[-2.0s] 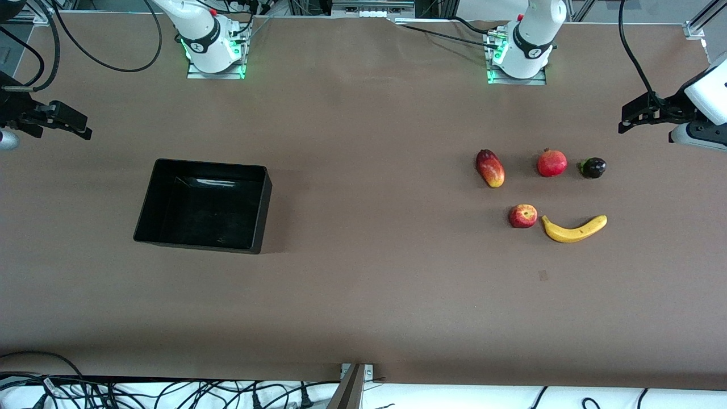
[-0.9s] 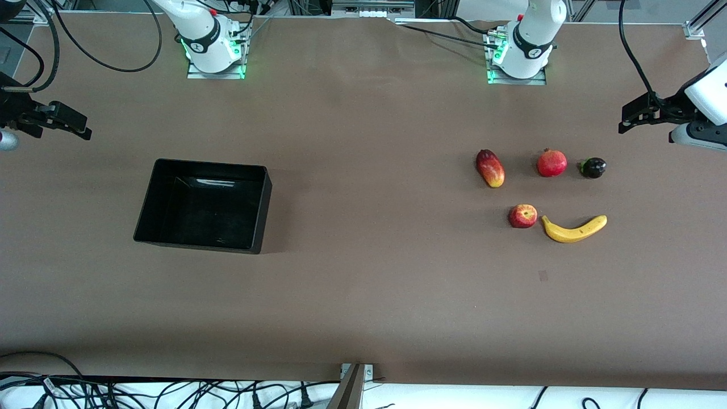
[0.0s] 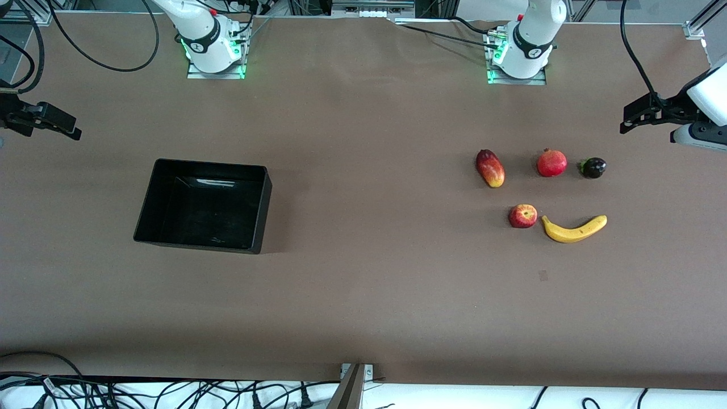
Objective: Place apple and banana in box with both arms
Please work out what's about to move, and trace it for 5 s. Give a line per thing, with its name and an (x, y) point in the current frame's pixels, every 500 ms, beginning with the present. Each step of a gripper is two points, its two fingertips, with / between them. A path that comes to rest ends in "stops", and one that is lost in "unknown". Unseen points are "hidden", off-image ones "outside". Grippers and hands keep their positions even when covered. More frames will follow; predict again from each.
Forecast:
black box: (203, 206) (203, 206) (203, 206) (203, 206) (203, 206) (201, 206) (198, 207) (204, 209) (237, 192) (355, 178) (418, 184)
robot's right gripper: (33, 132)/(77, 136) (26, 134)/(69, 139) (60, 172)/(98, 178) (109, 186)/(141, 190) (129, 192)/(159, 195) (141, 193)/(159, 195) (150, 195)/(152, 195) (149, 199)/(151, 199) (168, 183)/(170, 183) (301, 169)/(303, 170) (374, 174)/(375, 174)

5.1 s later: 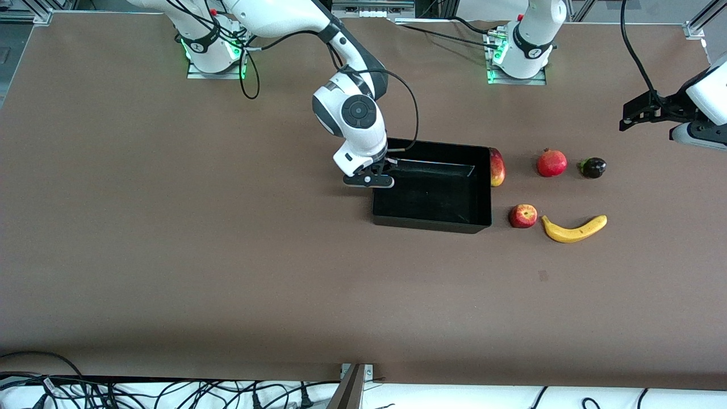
robot's left gripper: (622, 127)/(668, 135) (622, 127)/(668, 135) (622, 127)/(668, 135) (621, 127)/(667, 135) (609, 125)/(655, 135) (601, 120)/(649, 132) (599, 133)/(644, 143) (588, 156)/(628, 165) (575, 166)/(613, 176) (555, 194)/(590, 203) (528, 205)/(560, 214)
robot's right gripper: (377, 173)/(378, 173) (362, 170)/(384, 171) (216, 163)/(257, 161) (90, 157)/(133, 158) (72, 149)/(115, 150) (71, 156)/(113, 155) (58, 142)/(102, 141) (45, 131)/(89, 132) (41, 133)/(86, 134) stops

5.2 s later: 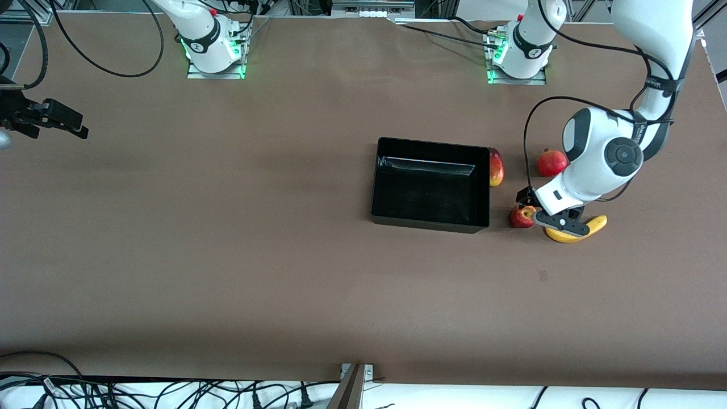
red apple: (523, 216) (523, 216) (523, 216) (523, 216) (477, 188) hidden hidden hidden hidden hidden (406, 178)
robot's left gripper: (521, 207)/(551, 216) (510, 208)/(539, 218) (509, 211)/(533, 220) (515, 214)/(536, 222) (469, 181)/(491, 189) (413, 171)/(433, 175) (394, 176)/(414, 180) (393, 177)/(412, 181) (392, 176)/(420, 181) (457, 184)/(490, 190) (534, 198)/(565, 211)

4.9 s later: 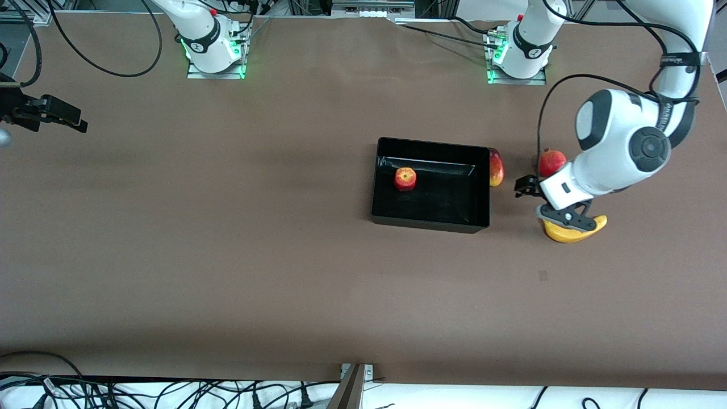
yellow banana: (574, 231) (574, 231) (574, 231) (572, 230) (567, 226) (533, 209) (479, 188) (453, 183) (448, 185) stops
robot's left gripper: (520, 195)/(552, 206) (569, 210)/(595, 232) (569, 218)/(589, 243) (568, 221)/(582, 239) (573, 227)/(580, 236) (536, 202)/(545, 211) (478, 179)/(486, 187) (456, 179)/(463, 187) (451, 184)/(459, 192) (450, 184)/(457, 192) (448, 179)/(467, 199)

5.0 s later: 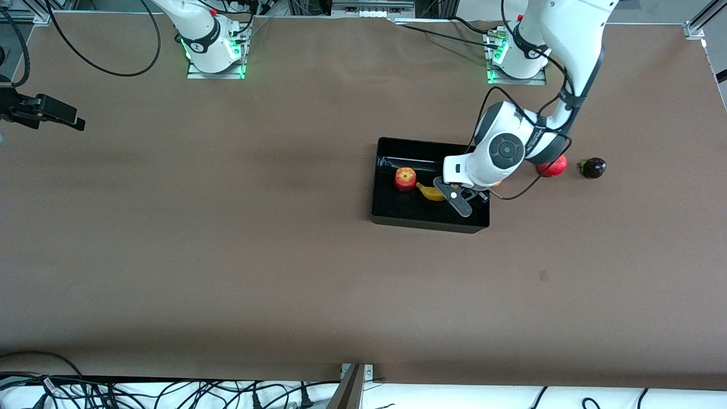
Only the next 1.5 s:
robot's left gripper: (448, 179)/(468, 200) (498, 165)/(527, 187) (568, 142)/(608, 158) (595, 136)/(640, 141)

